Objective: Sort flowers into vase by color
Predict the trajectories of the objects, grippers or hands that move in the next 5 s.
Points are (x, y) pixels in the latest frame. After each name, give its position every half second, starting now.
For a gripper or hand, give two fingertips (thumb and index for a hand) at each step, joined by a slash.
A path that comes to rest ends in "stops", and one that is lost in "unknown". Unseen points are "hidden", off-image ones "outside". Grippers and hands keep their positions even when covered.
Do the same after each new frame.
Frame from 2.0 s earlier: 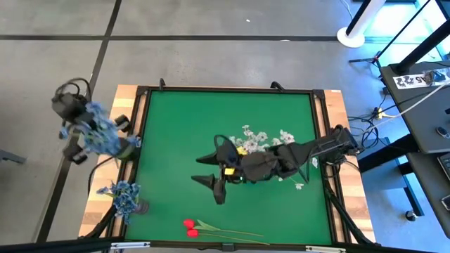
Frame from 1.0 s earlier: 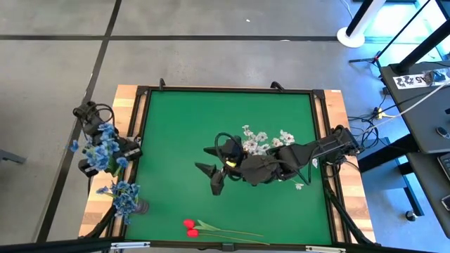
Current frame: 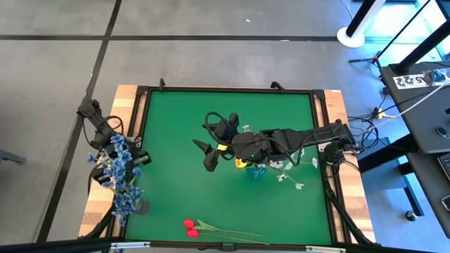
blue flower bunch: (119, 169) (133, 177) (128, 181) (128, 186) (121, 170) (114, 170) (113, 181) (120, 187) (127, 192) stops
robot's left gripper: (127, 184)/(127, 184) (142, 190)/(141, 190) (135, 193)/(135, 193) (133, 198)/(133, 198) (121, 185)/(121, 185) (117, 190)/(117, 190) (118, 198)/(117, 198) (126, 204)/(125, 205) (136, 206)/(128, 209) (137, 196)/(128, 202) (125, 192)/(118, 197)
robot's right gripper: (193, 140)/(202, 126) (194, 141)/(204, 127) (197, 142)/(206, 128) (198, 142)/(207, 129) (199, 139)/(209, 127) (199, 139)/(209, 127) (200, 138)/(210, 127) (199, 141)/(209, 130) (198, 143)/(208, 132) (198, 151)/(208, 139) (203, 157)/(211, 143)

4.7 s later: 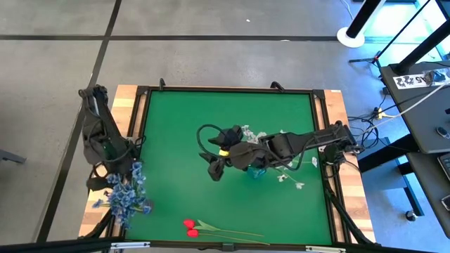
red tulip with leaves: (214, 228) (214, 228) (214, 228) (214, 228) (214, 228) (213, 226) (207, 215) (201, 204) (190, 185) (172, 139) (170, 124)
robot's left gripper: (135, 192)/(127, 198) (120, 194)/(114, 199) (119, 191)/(114, 195) (121, 167)/(118, 170) (140, 123)/(139, 126) (141, 118)/(140, 121) (141, 114)/(141, 116) (139, 107)/(138, 109) (131, 100)/(127, 106) (130, 113)/(124, 122) (147, 131)/(143, 140)
robot's right gripper: (199, 153)/(208, 141) (205, 155)/(213, 141) (206, 156)/(216, 137) (206, 162)/(214, 141) (199, 211)/(201, 187) (212, 239)/(211, 218) (207, 232)/(206, 220) (201, 218)/(201, 217) (186, 186)/(186, 185) (170, 141)/(170, 141) (167, 127)/(167, 127)

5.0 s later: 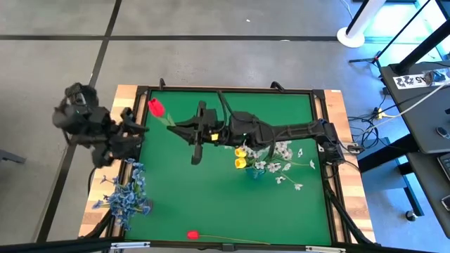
blue flower bunch: (130, 191) (130, 191) (130, 191) (130, 191) (129, 192) (125, 193) (123, 194) (123, 196) (122, 197) stops
red tulip with leaves: (170, 124) (170, 129) (171, 128) (164, 127) (139, 123) (116, 153) (108, 166) (111, 166) (110, 164) (104, 155) (114, 144)
robot's left gripper: (147, 131)/(143, 140) (172, 127)/(168, 136) (175, 129)/(174, 132) (171, 132)/(171, 132) (140, 123)/(140, 123) (97, 147)/(96, 147) (105, 168)/(105, 168) (110, 162)/(110, 162) (109, 165)/(109, 165) (83, 144)/(83, 144) (104, 127)/(104, 127)
robot's right gripper: (167, 127)/(167, 127) (169, 136)/(169, 136) (171, 132)/(171, 132) (169, 139)/(172, 131) (170, 166)/(173, 143) (173, 154)/(181, 137) (176, 152)/(186, 138) stops

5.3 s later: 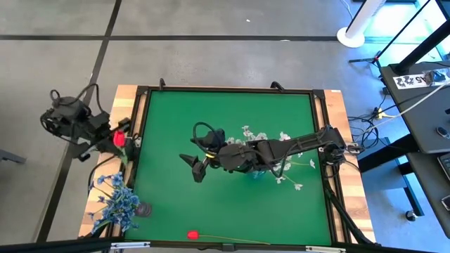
blue flower bunch: (120, 197) (120, 197) (120, 197) (119, 197) (117, 199) (112, 206) (106, 212) stops
blue flower bunch: (117, 213) (117, 213) (117, 213) (117, 213) (115, 214) (110, 220) (103, 227) stops
purple glass vase: (141, 209) (141, 209) (141, 209) (141, 209) (139, 209) (135, 214) (131, 222) stops
red tulip with leaves: (124, 155) (119, 161) (123, 168) (119, 174) (112, 178) (111, 181) (111, 185) (113, 189) (117, 201) (118, 195) (117, 185)
robot's left gripper: (125, 154)/(125, 154) (118, 161)/(118, 161) (123, 168)/(123, 168) (114, 170)/(114, 170) (107, 177)/(107, 177) (103, 178)/(103, 178) (107, 182)/(107, 182) (107, 185)/(107, 185) (110, 197)/(110, 197) (115, 202)/(115, 202) (116, 186)/(116, 186)
robot's right gripper: (180, 154)/(190, 140) (180, 154)/(191, 140) (182, 154)/(193, 141) (181, 147)/(192, 136) (181, 140)/(193, 130) (181, 140)/(193, 130) (180, 142)/(192, 132) (182, 144)/(193, 133) (182, 149)/(193, 137) (184, 153)/(194, 141) (186, 154)/(196, 141)

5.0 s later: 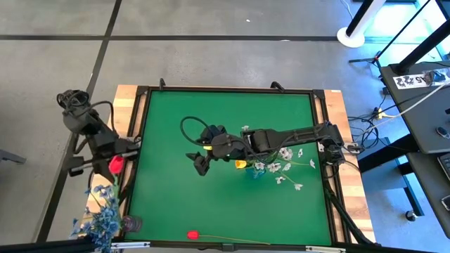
blue flower bunch: (105, 212) (106, 214) (110, 219) (110, 220) (109, 221) (107, 224) (106, 228) stops
red tulip with leaves: (117, 185) (119, 192) (121, 200) (115, 200) (109, 202) (109, 211) (112, 216) (114, 215) (114, 215) (117, 220) (118, 222)
robot's left gripper: (116, 186)/(116, 186) (123, 192)/(123, 192) (122, 198)/(121, 198) (116, 196)/(116, 196) (103, 201)/(103, 201) (97, 213)/(97, 213) (106, 216)/(106, 216) (107, 213)/(107, 213) (107, 217)/(106, 217) (115, 220)/(114, 221) (114, 223)/(114, 223)
robot's right gripper: (186, 154)/(196, 141) (189, 164)/(199, 150) (189, 166)/(199, 152) stops

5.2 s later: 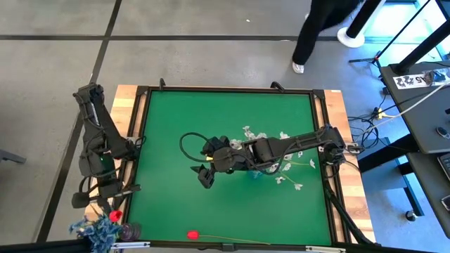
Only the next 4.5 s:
blue flower bunch: (105, 228) (105, 228) (105, 227) (110, 223) (116, 218) (120, 216) (111, 222) (108, 222) stops
blue flower bunch: (100, 235) (100, 235) (100, 234) (104, 232) (110, 228) (113, 226) (106, 230) (103, 232) (101, 233) (100, 234)
red tulip with leaves: (119, 223) (118, 220) (120, 219) (124, 216) (129, 212) (131, 209) (127, 213) (124, 218) (122, 223) (120, 226)
human hand: outside (370, 43)/(364, 46) (383, 57)/(376, 59) outside outside outside outside outside outside outside
robot's left gripper: (113, 223)/(113, 223) (119, 220)/(113, 222) (124, 215)/(116, 218) (123, 215)/(123, 215) (125, 212)/(125, 212) (131, 206)/(131, 206) (125, 209)/(125, 209) (123, 213)/(122, 214) (115, 195)/(106, 200) (117, 169)/(112, 174)
robot's right gripper: (191, 168)/(200, 154) (190, 172)/(199, 156) (190, 176)/(197, 160) (192, 175)/(199, 159) (193, 176)/(200, 160) (194, 176)/(200, 160) (194, 176)/(201, 160) (188, 181)/(193, 163) (177, 196)/(180, 177) (187, 208)/(188, 190)

